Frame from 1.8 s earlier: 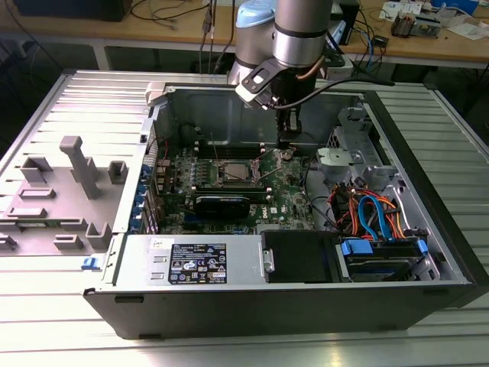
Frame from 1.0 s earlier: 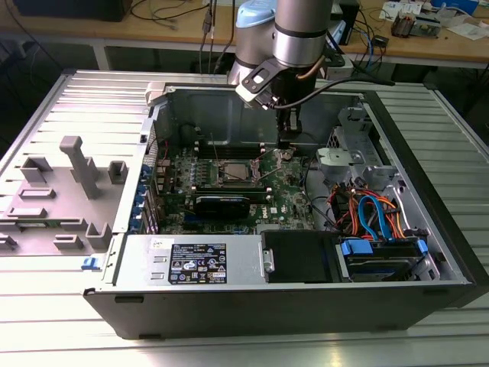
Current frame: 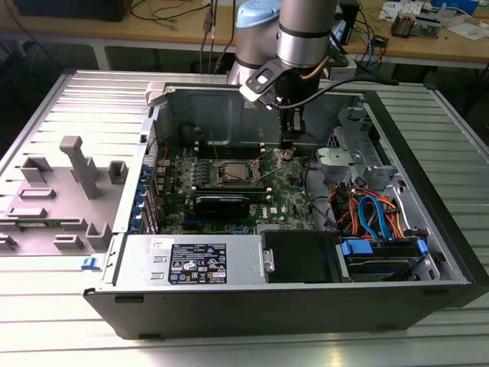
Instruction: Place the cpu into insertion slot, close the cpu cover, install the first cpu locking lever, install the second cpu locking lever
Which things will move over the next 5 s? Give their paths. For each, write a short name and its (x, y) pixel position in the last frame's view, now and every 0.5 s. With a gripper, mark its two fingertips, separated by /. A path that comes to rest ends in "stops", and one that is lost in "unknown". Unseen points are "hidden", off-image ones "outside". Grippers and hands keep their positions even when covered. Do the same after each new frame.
gripper: (286, 148)/(286, 148) (287, 148)/(287, 148) (290, 148)/(290, 148) (292, 148)/(291, 148) (292, 151)/(291, 150) (291, 155)/(291, 155) (290, 159)/(290, 158) (287, 158)/(287, 158) (284, 158)/(284, 158) stops

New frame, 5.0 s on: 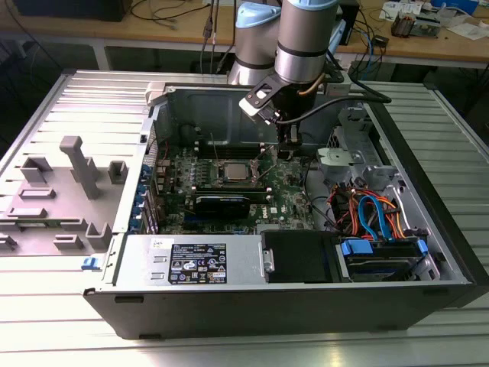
gripper: (282, 157)/(282, 157) (282, 157)/(282, 157) (281, 157)/(281, 157) (280, 157)/(280, 157) (278, 157)/(277, 157) (276, 157)/(276, 157) (273, 157)/(273, 157) (270, 157)/(270, 157) stops

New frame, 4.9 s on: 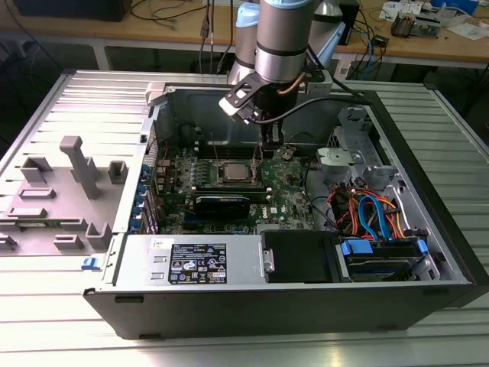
metal CPU socket cover: (256, 161) (256, 161) (256, 161) (255, 161) (254, 161) (254, 161) (247, 165) (238, 171) stops
gripper: (267, 157)/(267, 157) (266, 157)/(266, 157) (266, 157)/(266, 157) (266, 157)/(266, 157) (266, 157)/(266, 157) (264, 157)/(264, 157) (262, 157)/(262, 157) (261, 157)/(261, 157) (261, 157)/(261, 157) (261, 157)/(261, 157) (255, 158)/(255, 157)

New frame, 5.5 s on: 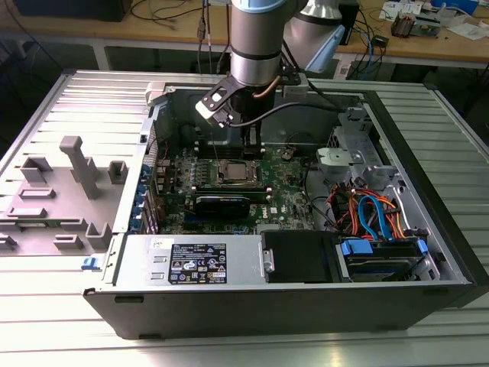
gripper: (248, 159)/(248, 159) (240, 160)/(240, 160) (240, 160)/(240, 160) (240, 160)/(240, 160) (239, 160)/(239, 160) (236, 162)/(236, 161) (232, 163)/(232, 163) (228, 166)/(228, 166) stops

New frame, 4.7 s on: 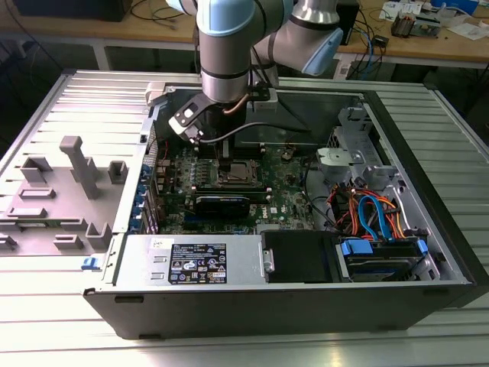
gripper: (225, 170)/(225, 169) (229, 169)/(229, 168) (239, 169)/(239, 169) (239, 169)/(239, 169) (239, 169)/(239, 169) (239, 169)/(239, 169) (240, 167)/(240, 167) (240, 160)/(240, 160) (240, 151)/(240, 151) stops

